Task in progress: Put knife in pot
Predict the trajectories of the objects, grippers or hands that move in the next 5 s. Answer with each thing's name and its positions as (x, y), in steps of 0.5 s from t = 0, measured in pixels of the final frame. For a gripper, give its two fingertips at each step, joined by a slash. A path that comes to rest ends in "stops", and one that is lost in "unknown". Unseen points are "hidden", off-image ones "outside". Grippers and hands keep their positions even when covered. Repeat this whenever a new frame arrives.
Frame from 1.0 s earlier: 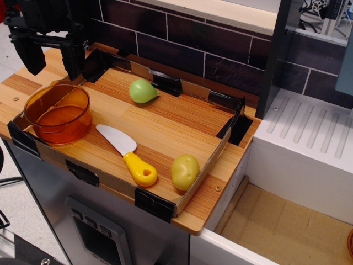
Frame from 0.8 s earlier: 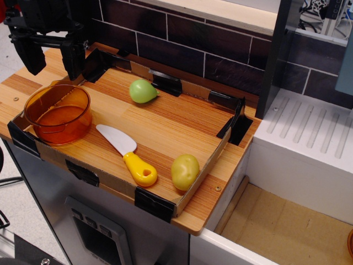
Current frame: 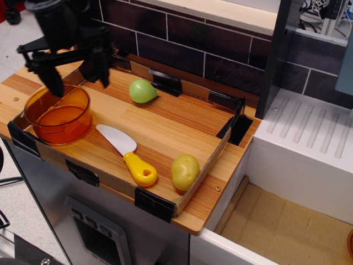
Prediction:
toy knife with yellow handle: (127, 154) (127, 154) (127, 154) (128, 154) (130, 154) (125, 140) (108, 96) (73, 80) (58, 84) (64, 99) (62, 99)
black robot gripper: (60, 97)/(105, 88) (97, 132)/(143, 115) (112, 162)/(157, 146) (119, 177)/(159, 161) (126, 177)/(152, 168) (118, 162)/(143, 154) (99, 120)/(124, 111) (65, 104)/(90, 95) (52, 108)/(76, 100) (50, 109)/(82, 101) (45, 106)/(89, 93)

